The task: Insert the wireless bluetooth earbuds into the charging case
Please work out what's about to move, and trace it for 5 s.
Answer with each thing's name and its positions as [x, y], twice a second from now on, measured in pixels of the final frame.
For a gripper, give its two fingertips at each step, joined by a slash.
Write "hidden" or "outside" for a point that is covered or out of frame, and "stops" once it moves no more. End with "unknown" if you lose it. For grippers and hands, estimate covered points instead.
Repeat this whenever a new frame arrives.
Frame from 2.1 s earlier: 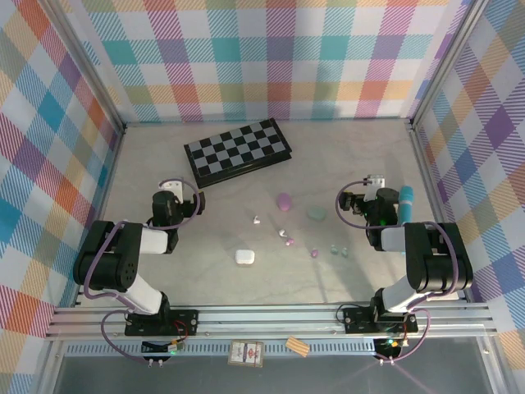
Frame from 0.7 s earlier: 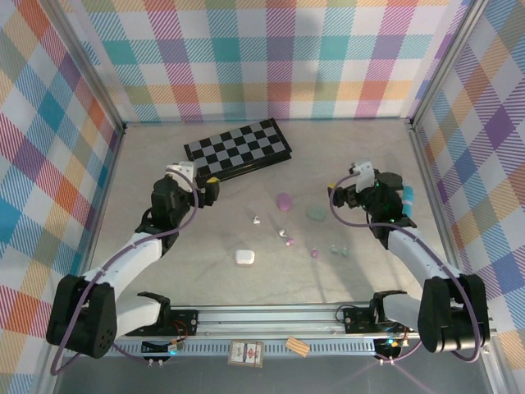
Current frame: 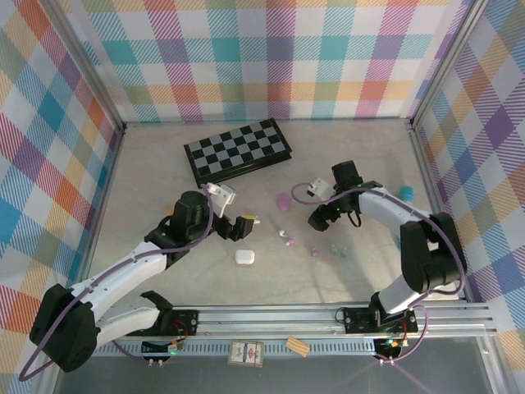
mint green charging case: hidden hidden hidden hidden [317, 213] [316, 214] [315, 215] [314, 218] [315, 217] [311, 216] [304, 215]
robot's left gripper: [230, 202]/[252, 218] [233, 205]/[255, 222] [233, 206]/[256, 222] [234, 206]/[257, 223] [235, 207]/[257, 224] [236, 209]/[258, 226] [237, 207]/[259, 225] [238, 206]/[260, 225] [238, 206]/[260, 225] [238, 206]/[259, 226] [265, 208]/[278, 232]
robot's right gripper: [313, 221]/[328, 200] [313, 222]/[324, 206] [315, 220]/[321, 209] [315, 222]/[323, 211] [316, 224]/[324, 212] [318, 222]/[323, 214] [315, 218]/[320, 211] [315, 229]/[321, 219] [315, 227]/[320, 219] [311, 225]/[315, 219] [307, 226]/[310, 218]

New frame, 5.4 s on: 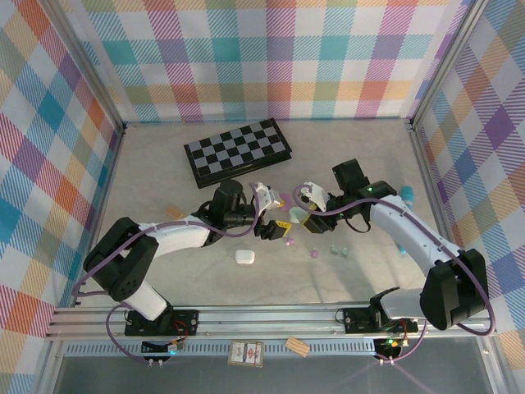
mint green charging case: [299, 215] [298, 246] [298, 277] [281, 286] hidden hidden [280, 286] [279, 286] [280, 286] [282, 268] [285, 224]
purple earbud: [290, 241] hidden hidden hidden [313, 233] hidden hidden [313, 233] [313, 233] hidden hidden
robot's left gripper: [285, 205]/[291, 226] [293, 208]/[296, 226] [272, 204]/[283, 223] [248, 191]/[266, 211] [225, 188]/[247, 204] [202, 201]/[228, 212] [200, 208]/[226, 219] [201, 209]/[227, 220] [203, 211]/[228, 222] [208, 210]/[232, 223] [242, 199]/[256, 224]
robot's right gripper: [303, 225]/[306, 217] [300, 224]/[303, 216] [299, 230]/[309, 215] [290, 246]/[307, 232] [278, 284]/[292, 263] [288, 293]/[285, 263] [286, 295]/[281, 274] [285, 296]/[281, 278] [287, 295]/[283, 280] [289, 284]/[287, 273] [288, 234]/[290, 223]

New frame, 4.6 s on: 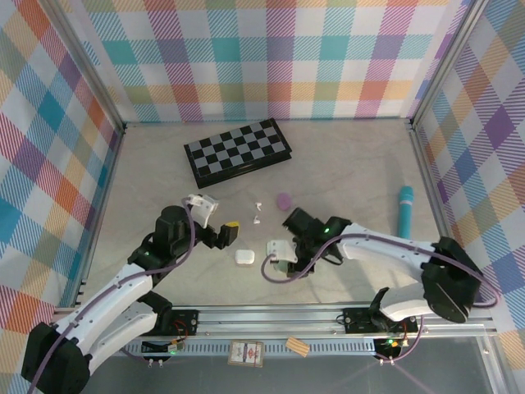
mint green charging case: [282, 263] [284, 223] [276, 221] [272, 220] [270, 221] [270, 222] [272, 222] [272, 222] [274, 220] [276, 214] [276, 211]
robot's left gripper: [213, 207]/[237, 223] [251, 201]/[261, 227] [268, 209]/[270, 234] [272, 215]/[272, 235] [272, 219]/[272, 233] [272, 223]/[272, 233] [272, 222]/[272, 233] [271, 221]/[272, 231] [271, 223]/[271, 233] [274, 217]/[275, 227] [275, 212]/[276, 222]
robot's right gripper: [289, 272]/[288, 261] [286, 230]/[288, 219] [278, 230]/[279, 219] [276, 230]/[276, 219] [275, 232]/[275, 221] [275, 234]/[276, 223] [277, 231]/[279, 210] [280, 225]/[284, 204] [280, 213]/[288, 189] [295, 210]/[308, 180] [332, 191]/[352, 194]

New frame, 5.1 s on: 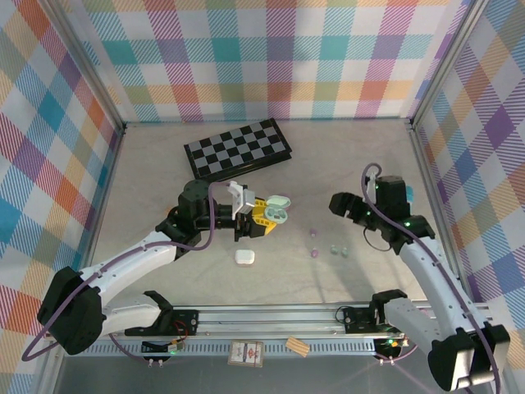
robot's right gripper: [332, 202]/[351, 209] [327, 242]/[341, 256] [325, 237]/[336, 252] [325, 227]/[335, 240] [324, 231]/[337, 241] [323, 232]/[335, 242] [328, 231]/[341, 240] [321, 234]/[334, 242] [317, 229]/[329, 237] [318, 235]/[333, 242] [318, 235]/[333, 240]

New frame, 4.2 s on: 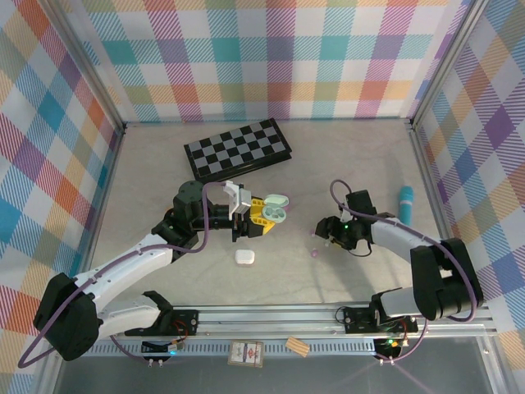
mint green charging case: [275, 209] [274, 209] [274, 209] [274, 209] [274, 209] [274, 209] [275, 205] [277, 200] [279, 195] stops
mint green earbud: [327, 242] [327, 242] [327, 242] [326, 242] [324, 243] [323, 244] [321, 232] [318, 215] [315, 200] [305, 199] [294, 198]
robot's left gripper: [273, 212]/[274, 222] [273, 212]/[274, 222] [272, 211]/[273, 222] [272, 211]/[273, 222] [272, 211]/[273, 222] [272, 211]/[273, 222] [272, 207]/[274, 217] [276, 198]/[279, 208] stops
robot's right gripper: [318, 233]/[331, 240] [317, 236]/[332, 242] [316, 233]/[331, 238] [316, 235]/[329, 239] [319, 238]/[326, 240] [321, 240]/[324, 241] [326, 237]/[329, 238] [330, 212]/[333, 213] [314, 195]/[317, 195] [294, 193]/[297, 192] [288, 191]/[291, 190]

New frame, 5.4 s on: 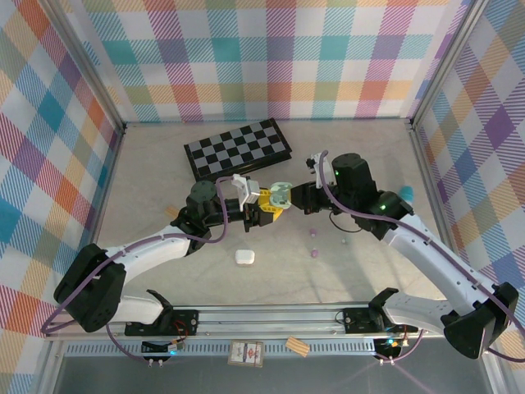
mint green charging case: [281, 195] [281, 196] [281, 196] [281, 194] [281, 191] [280, 192] [279, 192] [280, 193] [276, 190] [267, 188] [264, 188]
mint green earbud: [286, 198] [285, 198] [285, 199] [285, 197] [285, 195] [284, 195] [284, 195] [286, 195] [294, 196] [319, 212] [330, 242]
robot's left gripper: [280, 199]/[282, 208] [280, 201]/[282, 210] [280, 201]/[282, 210] [279, 197]/[281, 206] [279, 194]/[282, 203] [279, 196]/[281, 205] [278, 196]/[281, 205] [278, 196]/[280, 205] [277, 194]/[279, 203] [265, 191]/[268, 200] [263, 191]/[266, 200]
robot's right gripper: [288, 194]/[291, 193] [289, 194]/[291, 193] [286, 194]/[289, 193] [296, 198]/[299, 196] [294, 203]/[305, 199] [283, 196]/[291, 194] [287, 197]/[290, 196] [290, 196]/[291, 196] [297, 194]/[298, 194] [324, 212]/[324, 212] [328, 235]/[328, 235]

